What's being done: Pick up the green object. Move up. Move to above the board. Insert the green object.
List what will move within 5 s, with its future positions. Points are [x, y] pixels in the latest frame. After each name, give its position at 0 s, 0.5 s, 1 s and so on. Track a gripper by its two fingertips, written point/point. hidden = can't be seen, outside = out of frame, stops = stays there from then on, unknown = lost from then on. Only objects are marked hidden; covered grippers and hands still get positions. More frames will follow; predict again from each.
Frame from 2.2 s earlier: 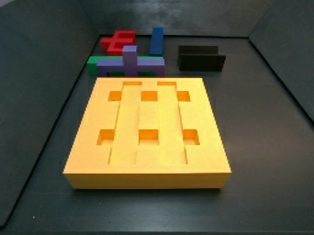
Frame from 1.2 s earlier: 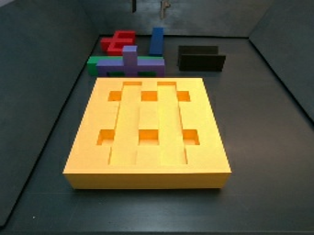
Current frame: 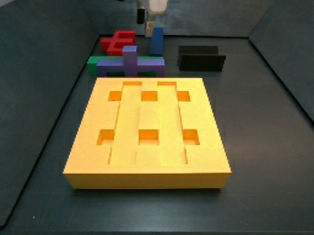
robot gripper: [140, 24]/[149, 37] [143, 26]/[144, 38] [135, 33]/[134, 48] [127, 41]/[123, 57] [125, 46]/[121, 63] [128, 52]/[125, 68] [131, 55]/[128, 72] [130, 57]/[128, 72] [129, 59]/[127, 71] [128, 62]/[126, 70] [127, 61]/[126, 68]

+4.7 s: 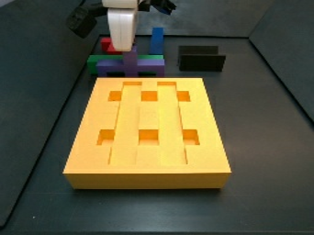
green rectangular bar: [126, 64] [125, 62] [125, 51] [119, 8] hidden hidden hidden hidden hidden hidden [142, 0]
robot gripper: [127, 63]/[126, 69] [127, 60]/[126, 67] [129, 45]/[128, 51] outside outside outside outside outside outside outside outside

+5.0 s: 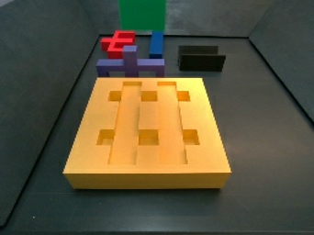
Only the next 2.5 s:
green rectangular bar: [142, 0] [130, 37] [122, 73] [124, 92] [126, 107] [127, 111]
robot gripper: outside outside [108, 61]/[139, 61] [111, 82]/[138, 82] [114, 98]/[139, 98] [114, 103]/[139, 103]

